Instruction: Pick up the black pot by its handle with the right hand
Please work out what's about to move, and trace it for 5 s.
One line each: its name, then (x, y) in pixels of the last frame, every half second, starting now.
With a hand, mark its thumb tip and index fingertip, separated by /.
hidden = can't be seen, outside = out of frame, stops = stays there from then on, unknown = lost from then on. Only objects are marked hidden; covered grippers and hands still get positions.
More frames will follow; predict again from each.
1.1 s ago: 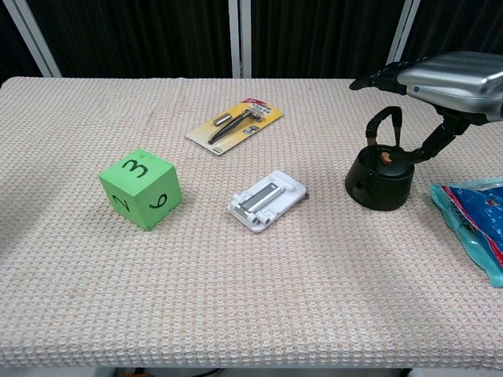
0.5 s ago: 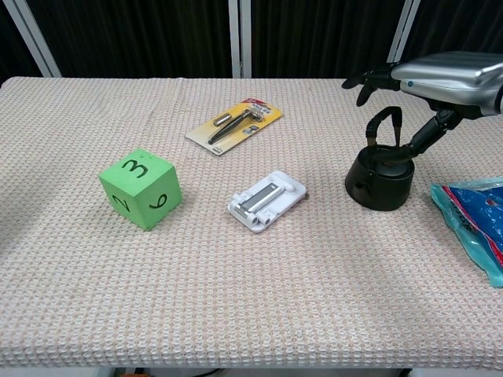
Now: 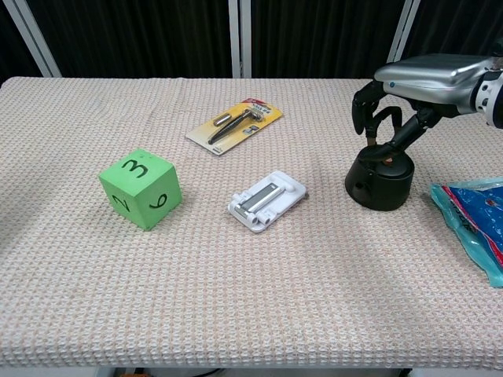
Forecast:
black pot with handle: (380, 167) (380, 167) (380, 169) (381, 175) (382, 177) (380, 180) (383, 184) (387, 174) (393, 161) (391, 140) (388, 130)
right robot hand: (361, 156)/(359, 131) (359, 160)/(372, 139) (363, 169)/(383, 142) (366, 175)/(392, 143) (371, 181)/(397, 146) (365, 187)/(392, 155) (368, 192)/(396, 158) (365, 167)/(400, 142) (362, 136)/(402, 119) (360, 115)/(402, 99) (363, 80)/(399, 79)

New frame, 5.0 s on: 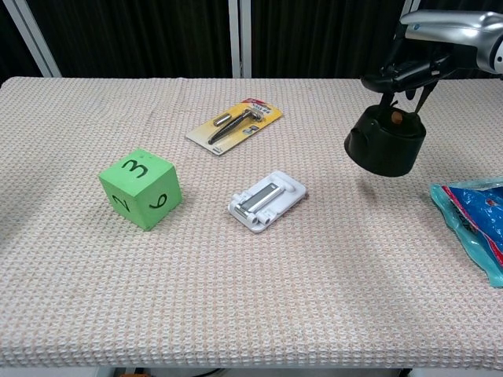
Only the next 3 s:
black pot with handle: (388, 130) (395, 124) (409, 119) (414, 114) (423, 108) (431, 101) (434, 98)
right robot hand: (363, 80)/(399, 79) (373, 61)/(403, 68) (377, 65)/(403, 68) (377, 67)/(403, 68) (381, 71)/(405, 71) (384, 74)/(407, 72) (386, 74)/(409, 73)

